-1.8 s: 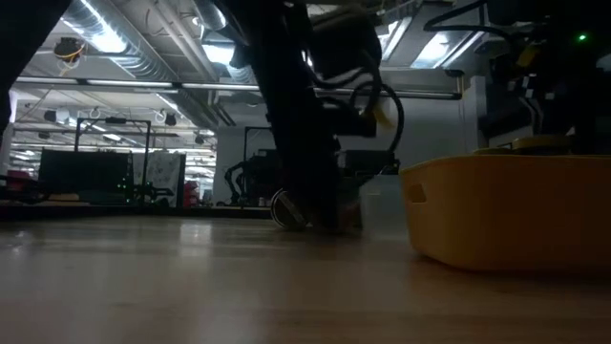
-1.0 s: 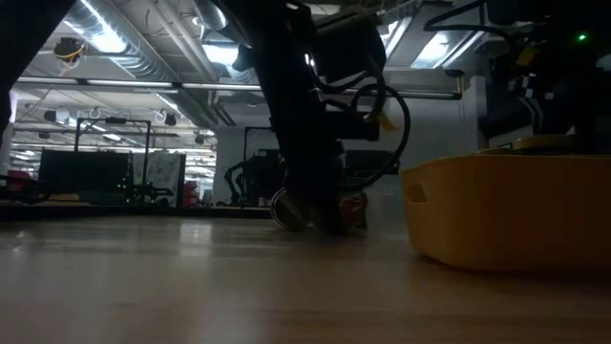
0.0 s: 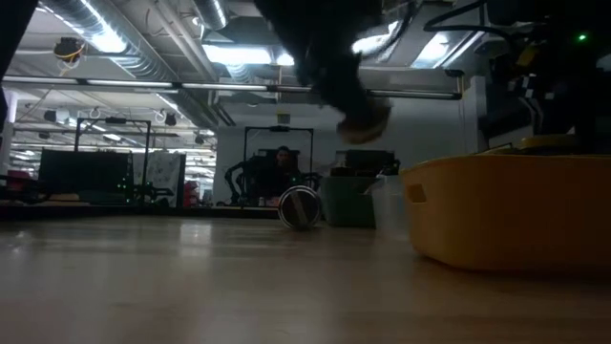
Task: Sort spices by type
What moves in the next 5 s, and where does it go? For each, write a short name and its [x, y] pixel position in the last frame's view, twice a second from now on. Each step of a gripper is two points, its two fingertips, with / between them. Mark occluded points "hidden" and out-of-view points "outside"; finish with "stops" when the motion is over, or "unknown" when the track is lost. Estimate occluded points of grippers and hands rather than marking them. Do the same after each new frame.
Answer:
robot's left gripper: [364, 125]/[367, 125] [456, 57]/[461, 47] [457, 136]/[466, 129] [454, 113]/[469, 97] [399, 45]/[412, 18] [335, 70]/[346, 55] [293, 115]/[306, 108] [290, 146]/[302, 142] [294, 154]/[308, 149] stops
robot's right gripper: [546, 156]/[546, 156] [545, 156]/[545, 156] [546, 156]/[546, 156] [546, 156]/[546, 156] [533, 127]/[533, 127] [452, 68]/[452, 68] [406, 45]/[406, 47] [394, 59]/[397, 65] [394, 67]/[396, 74] stops

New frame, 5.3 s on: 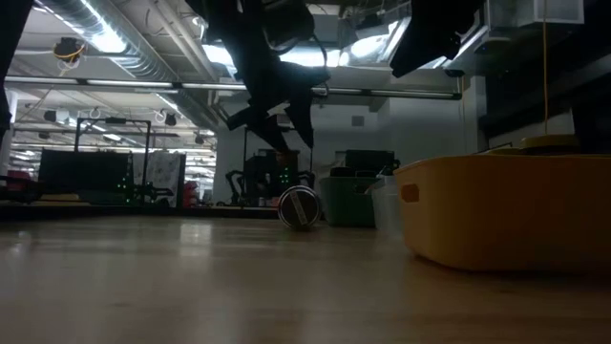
tall spice jar with metal lid: [301, 207] [301, 207] [301, 207] [304, 207] [305, 207] [306, 208] [310, 208] [311, 197] [311, 183] [317, 159] [345, 111]
robot's left gripper: [291, 155]/[311, 148] [284, 172]/[321, 157] [287, 195]/[327, 183] [292, 216]/[334, 205] [293, 214]/[334, 203] [294, 213]/[334, 204] [299, 210]/[338, 201] [301, 222]/[337, 217] [305, 217]/[331, 213] [313, 172]/[339, 160] [358, 117]/[381, 95]
robot's right gripper: [393, 66]/[396, 73] [393, 66]/[396, 73] [394, 66]/[396, 73] [393, 65]/[396, 73] [393, 65]/[396, 73] [393, 65]/[396, 73] [393, 65]/[396, 73] [393, 66]/[396, 73] [393, 65]/[396, 73] [393, 65]/[396, 73] [385, 56]/[389, 65]

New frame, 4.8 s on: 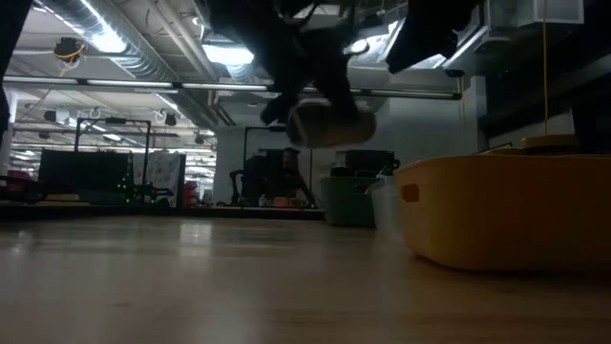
tall spice jar with metal lid: [331, 125] [360, 96] [382, 78] [421, 65] [430, 98] [432, 96] [434, 94] [434, 87] [433, 90] [431, 102] [427, 124]
robot's left gripper: [332, 142]/[356, 125] [370, 102]/[393, 79] [387, 86]/[412, 59] [426, 70]/[454, 41] [435, 111]/[465, 89] [431, 121]/[460, 103] [435, 108]/[465, 86] [438, 88]/[467, 64] [432, 99]/[460, 79] [431, 104]/[459, 86] [425, 130]/[454, 118]
robot's right gripper: [389, 62]/[392, 69] [413, 44]/[414, 53] [464, 18]/[466, 27] [465, 81]/[466, 86] [446, 83]/[448, 90] [441, 58]/[443, 64] [473, 79]/[475, 82] [469, 102]/[473, 106] [447, 88]/[451, 93] [444, 83]/[447, 89] [454, 74]/[457, 79]

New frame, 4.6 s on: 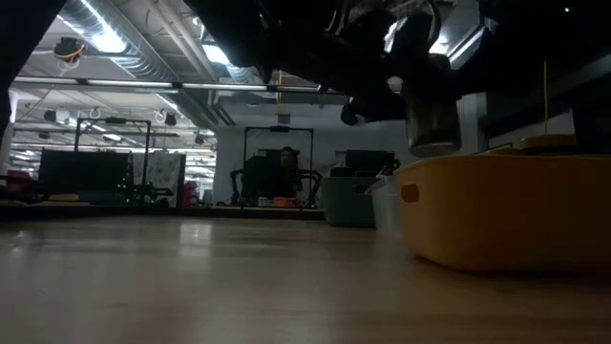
tall spice jar with metal lid: [431, 105] [425, 131] [420, 156] [415, 182] [414, 184] [417, 174] [418, 171] [422, 164] [420, 182] [419, 187] [419, 188]
robot's left gripper: [429, 110]/[457, 94] [424, 151]/[453, 143] [415, 175]/[443, 174] [413, 178]/[441, 178] [410, 183]/[437, 184] [415, 172]/[443, 170] [416, 169]/[446, 162] [424, 158]/[453, 151] [419, 164]/[450, 160] [417, 161]/[450, 156] [405, 92]/[433, 83]
robot's right gripper: [446, 86]/[449, 91] [456, 63]/[459, 70] [464, 49]/[465, 57] [464, 49]/[465, 58] [464, 49]/[465, 58] [464, 49]/[465, 58] [464, 49]/[465, 58] [464, 49]/[465, 58] [464, 50]/[465, 58] [464, 50]/[465, 58] [478, 30]/[478, 40]

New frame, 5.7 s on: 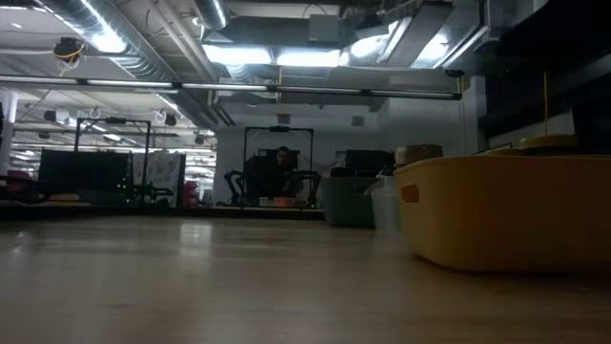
robot's left gripper: outside [273, 54]/[275, 34] [208, 101]/[201, 74] [189, 73]/[173, 46] [171, 77]/[153, 52] [166, 89]/[148, 67] stops
robot's right gripper: [505, 39]/[501, 50] [499, 90]/[497, 97] [499, 107]/[495, 117] [503, 93]/[498, 103] [503, 92]/[497, 103] [504, 96]/[498, 106] [499, 104]/[495, 112] [509, 99]/[501, 107] [514, 80]/[503, 88] [510, 74]/[498, 83] [475, 104]/[472, 108]

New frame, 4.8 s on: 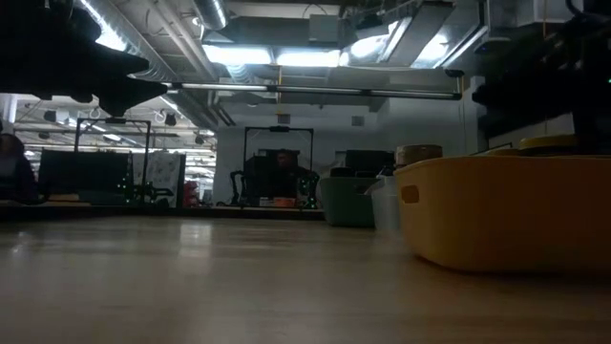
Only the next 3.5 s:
robot's right gripper: [482, 95]/[477, 101] [477, 107]/[473, 112] stops

